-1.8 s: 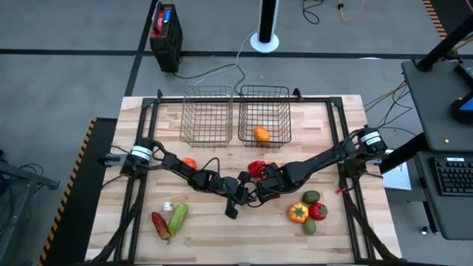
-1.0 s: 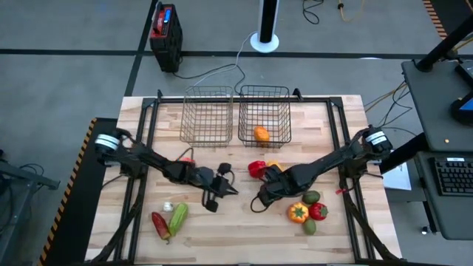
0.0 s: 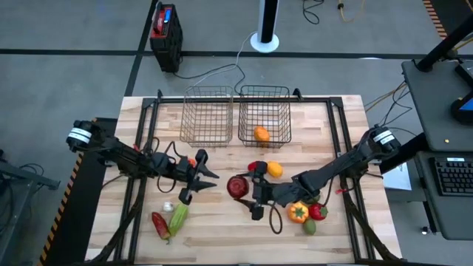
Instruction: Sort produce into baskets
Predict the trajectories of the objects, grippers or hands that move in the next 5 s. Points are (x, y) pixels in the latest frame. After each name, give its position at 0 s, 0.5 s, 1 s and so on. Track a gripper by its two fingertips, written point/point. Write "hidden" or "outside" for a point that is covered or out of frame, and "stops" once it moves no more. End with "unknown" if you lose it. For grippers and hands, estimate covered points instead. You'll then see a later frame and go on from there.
dark red apple: (237, 187) (237, 187) (236, 186) (236, 186) (236, 187) (236, 187) (236, 186) (236, 187) (236, 185) (236, 181) (234, 170)
robot's left gripper: (219, 179)/(216, 185) (231, 176)/(225, 197) (235, 176)/(230, 197) (240, 178)/(236, 197) (240, 179)/(236, 196) (240, 179)/(237, 196) (240, 178)/(237, 195) (240, 178)/(237, 196) (240, 177)/(237, 195) (240, 172)/(239, 190) (238, 166)/(237, 184)
robot's right gripper: (234, 197)/(236, 177) (232, 198)/(234, 178) (232, 195)/(234, 175) (232, 195)/(235, 175) (232, 195)/(235, 175) (232, 196)/(235, 175) (232, 198)/(234, 177) (232, 200)/(234, 178) (233, 200)/(234, 178) (234, 195)/(237, 173) (242, 185)/(247, 163)

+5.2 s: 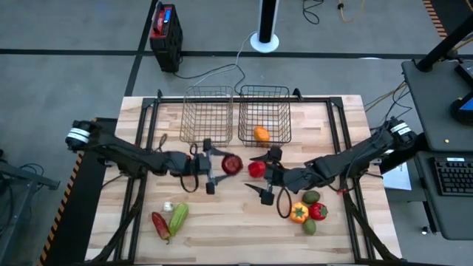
dark red apple: (232, 164) (220, 132) (211, 106) (213, 111) (211, 115) (209, 118) (207, 122) (207, 122) (205, 126) stops
robot's left gripper: (233, 155)/(235, 172) (216, 112)/(222, 127) (212, 97)/(219, 108) (208, 107)/(216, 116) (203, 112)/(212, 121) (206, 112)/(215, 120) (207, 111)/(215, 121) (213, 117)/(213, 129) (211, 120)/(211, 133) stops

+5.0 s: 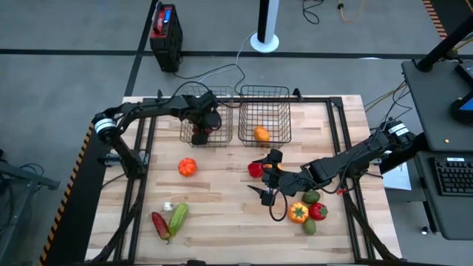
dark red apple: (202, 129) (203, 129) (203, 129) (203, 132) (205, 122) (207, 116) (209, 119) (212, 122) (214, 125) stops
robot's left gripper: (210, 123)/(208, 135) (211, 123)/(209, 135) (209, 123)/(208, 136) (210, 129)/(210, 142) (213, 111)/(212, 124) (215, 112)/(213, 124) (215, 112)/(213, 125) (215, 110)/(214, 123) (211, 113)/(211, 126) (208, 133)/(206, 148) (204, 153)/(207, 170)
robot's right gripper: (248, 184)/(252, 163) (248, 184)/(252, 163) (248, 184)/(252, 163) (248, 184)/(252, 163) (248, 184)/(252, 163) (248, 184)/(253, 163) (248, 185)/(253, 163) (248, 185)/(253, 163) (248, 185)/(253, 163) (250, 197)/(250, 174) (252, 207)/(250, 185)

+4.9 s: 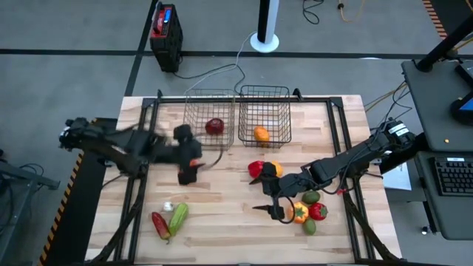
red bell pepper: (256, 169) (256, 169) (256, 169) (256, 169) (256, 169) (256, 169) (256, 169) (256, 170) hidden hidden (250, 180)
robot's left gripper: (203, 146)/(205, 163) (203, 164)/(208, 180) stops
robot's right gripper: (252, 207)/(250, 185) (250, 204)/(250, 183) (261, 185)/(263, 164) (263, 177)/(264, 157) (263, 178)/(262, 159) (260, 181)/(260, 162) (259, 182)/(259, 163) (259, 181)/(259, 162) (258, 180)/(258, 165) (257, 182)/(257, 169) (253, 183)/(252, 173)

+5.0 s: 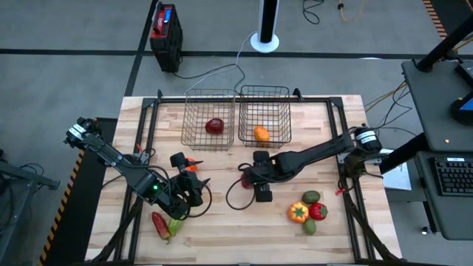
red bell pepper: (250, 180) (236, 153) (250, 105) (261, 106) (262, 106) (260, 107) (259, 109) (258, 110) (258, 112) (254, 120) (254, 120)
robot's right gripper: (253, 183)/(252, 173) (237, 161)/(238, 150) (252, 112)/(260, 105) (263, 111)/(271, 107) (263, 110)/(270, 105) (260, 110)/(267, 105) stops

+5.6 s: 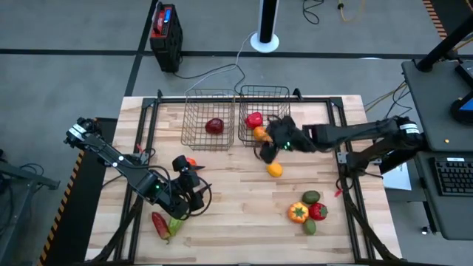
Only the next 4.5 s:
yellow lemon: (274, 169) (274, 169) (274, 169) (274, 169) hidden hidden (268, 176) (256, 182) (245, 188) (234, 194)
robot's left gripper: (205, 168)/(211, 183) (205, 168)/(211, 183) (206, 168)/(212, 183) (206, 168)/(212, 183) (206, 168)/(212, 183) (206, 168)/(212, 183) (216, 182)/(218, 199) (220, 182)/(221, 199) (223, 184)/(224, 202) (234, 187)/(235, 205)
robot's right gripper: (258, 142)/(264, 133) (274, 171)/(282, 161) (276, 178)/(285, 167) (275, 176)/(284, 165) (272, 177)/(281, 166) (273, 175)/(279, 167) (267, 186)/(272, 178) (239, 200)/(240, 189) (236, 199)/(236, 188) (236, 200)/(236, 188)

